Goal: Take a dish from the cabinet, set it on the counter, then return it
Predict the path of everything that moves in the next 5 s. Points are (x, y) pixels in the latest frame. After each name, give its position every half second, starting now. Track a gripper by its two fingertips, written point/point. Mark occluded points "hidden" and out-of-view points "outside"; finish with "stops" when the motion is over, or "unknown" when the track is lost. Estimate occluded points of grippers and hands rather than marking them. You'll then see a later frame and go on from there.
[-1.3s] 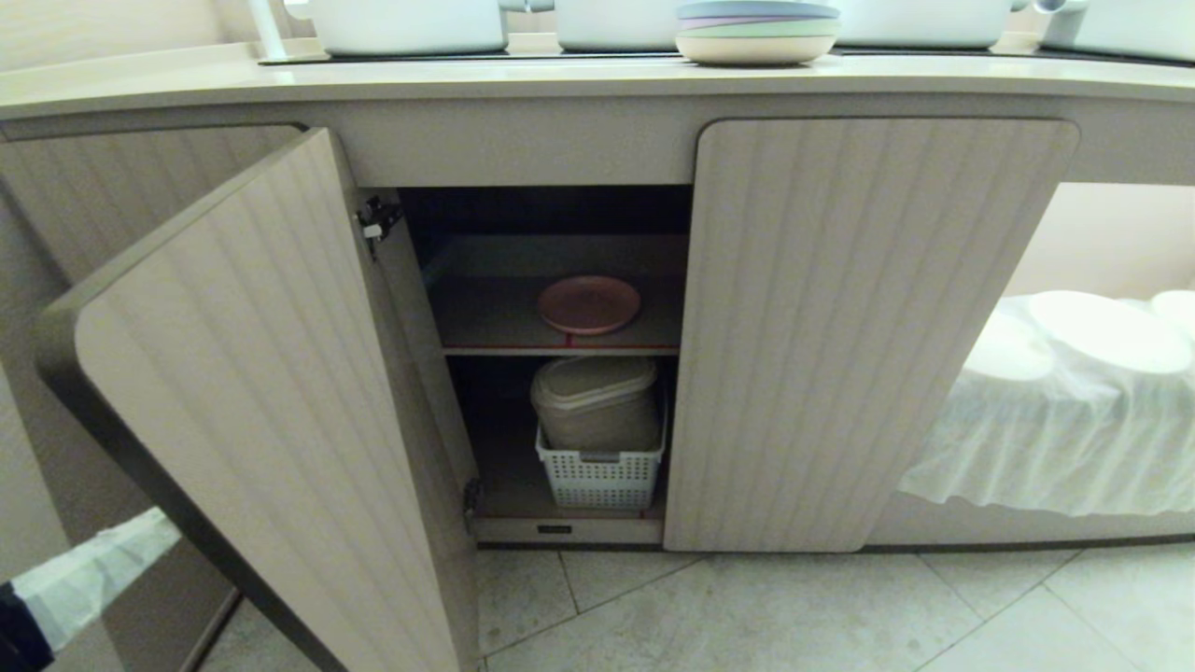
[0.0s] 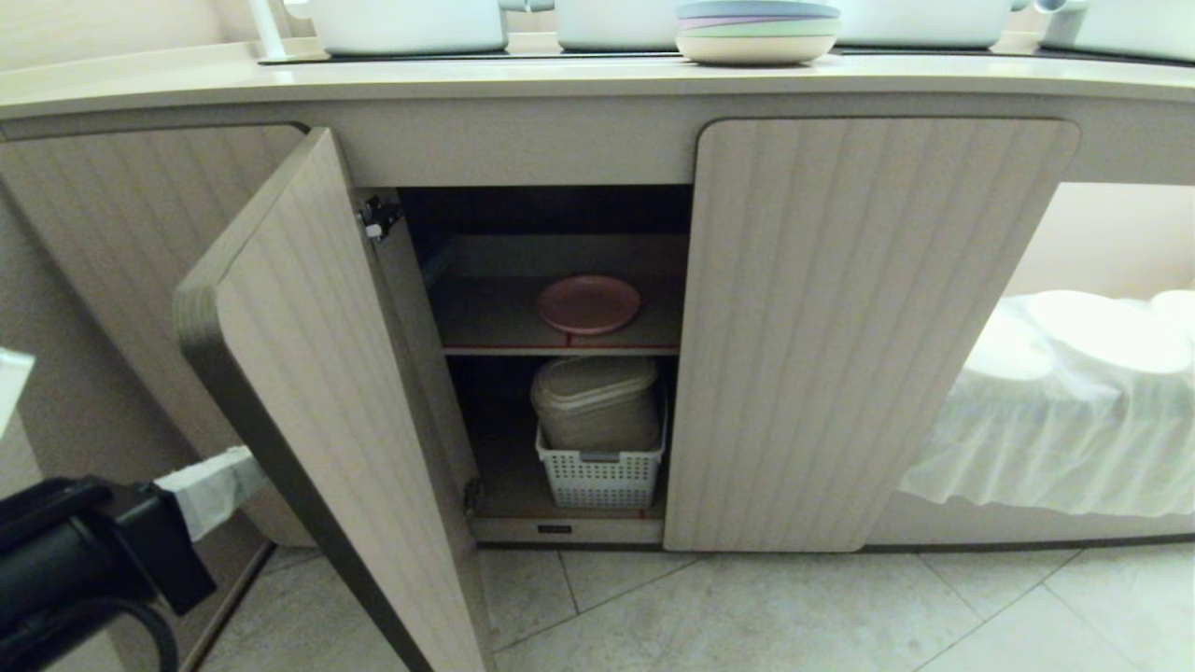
beige ribbed cabinet door: (336, 403) (355, 403) (375, 403) (395, 402) (421, 396) (446, 389) (472, 381) (498, 372) (523, 363) (529, 351) (530, 342)
robot's left gripper: (293, 428)/(295, 428) (329, 392)/(332, 392) (350, 399)/(353, 399) (360, 381)/(363, 381) (380, 366)/(383, 365) (399, 348)/(402, 347) (444, 325)/(447, 325) (502, 310)/(504, 310) (546, 302)/(548, 302) (567, 288)/(569, 288) (578, 291)/(580, 290)

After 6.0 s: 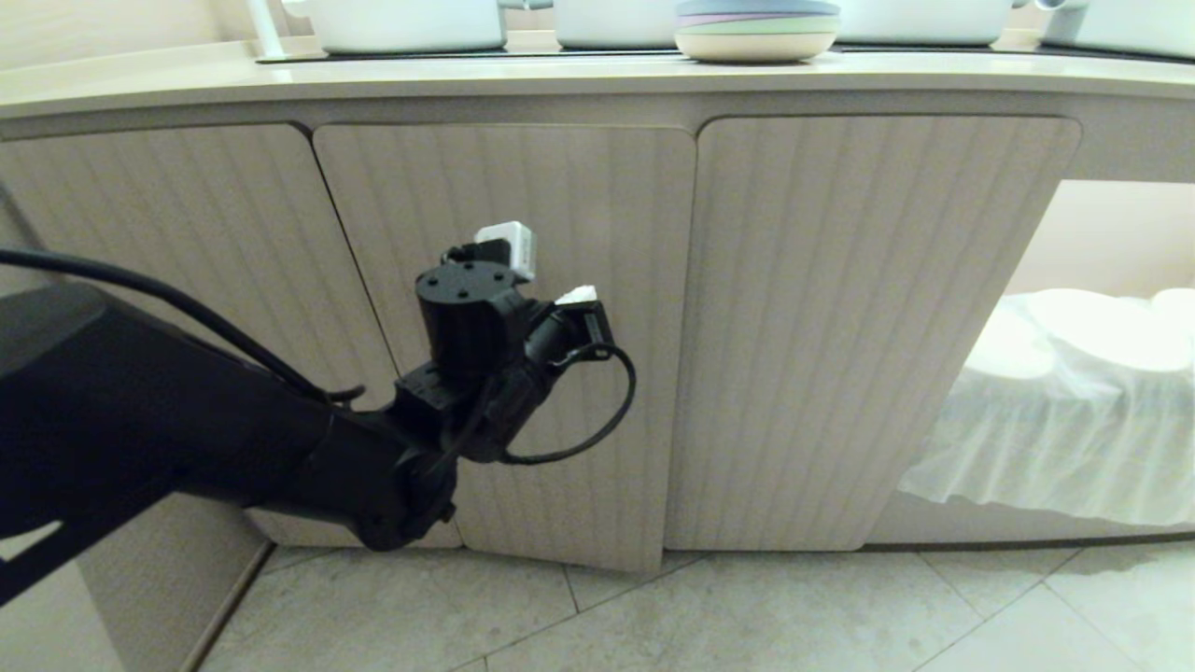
robot's left gripper: (574, 292)/(577, 291) (576, 282)/(579, 281) (561, 305)/(564, 304) (452, 357)/(455, 357) (306, 375)/(310, 374) (55, 467)/(60, 465) outside outside outside stops

